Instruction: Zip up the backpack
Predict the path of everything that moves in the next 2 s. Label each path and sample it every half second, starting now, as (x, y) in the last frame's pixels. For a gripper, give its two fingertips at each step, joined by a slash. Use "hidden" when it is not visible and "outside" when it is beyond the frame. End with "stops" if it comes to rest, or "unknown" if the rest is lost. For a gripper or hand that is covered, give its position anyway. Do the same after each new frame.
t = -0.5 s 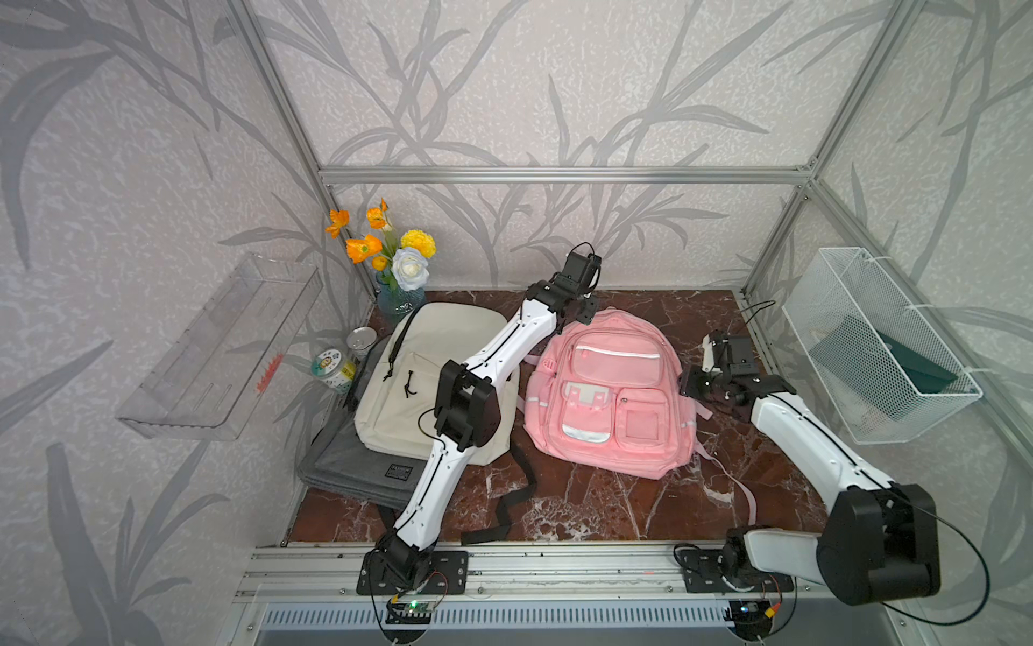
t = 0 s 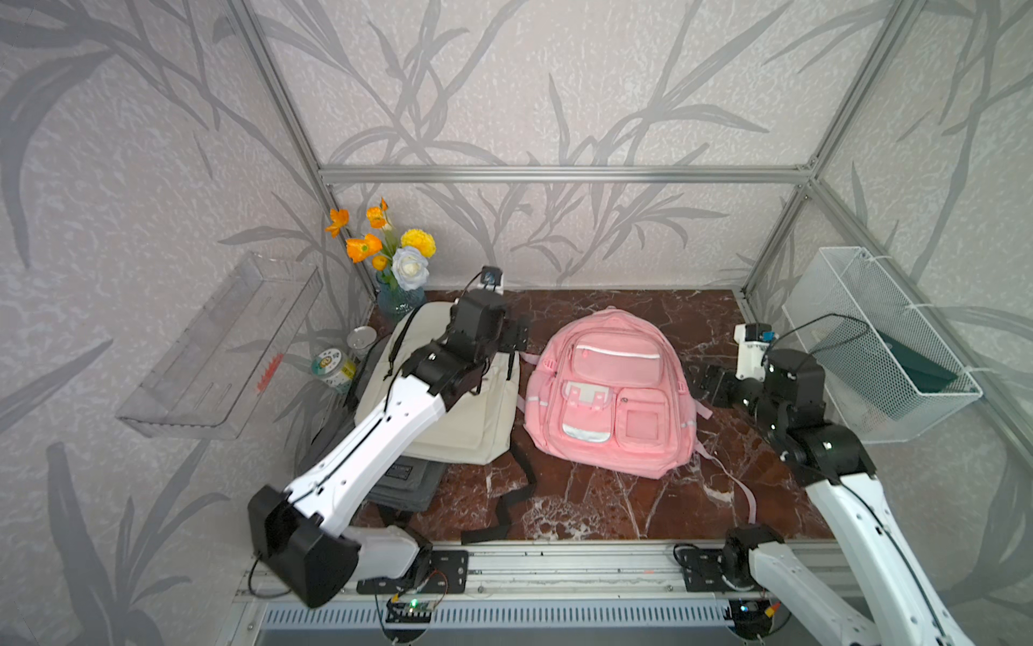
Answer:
left gripper: (510, 349)/(525, 344) (391, 389)/(452, 371) (406, 385)/(461, 385) (399, 385)/(452, 378) (395, 384)/(450, 376)
right gripper: (707, 397)/(713, 375) (694, 399)/(702, 380) (678, 400)/(699, 386) (666, 389)/(714, 386) (662, 381)/(710, 380)

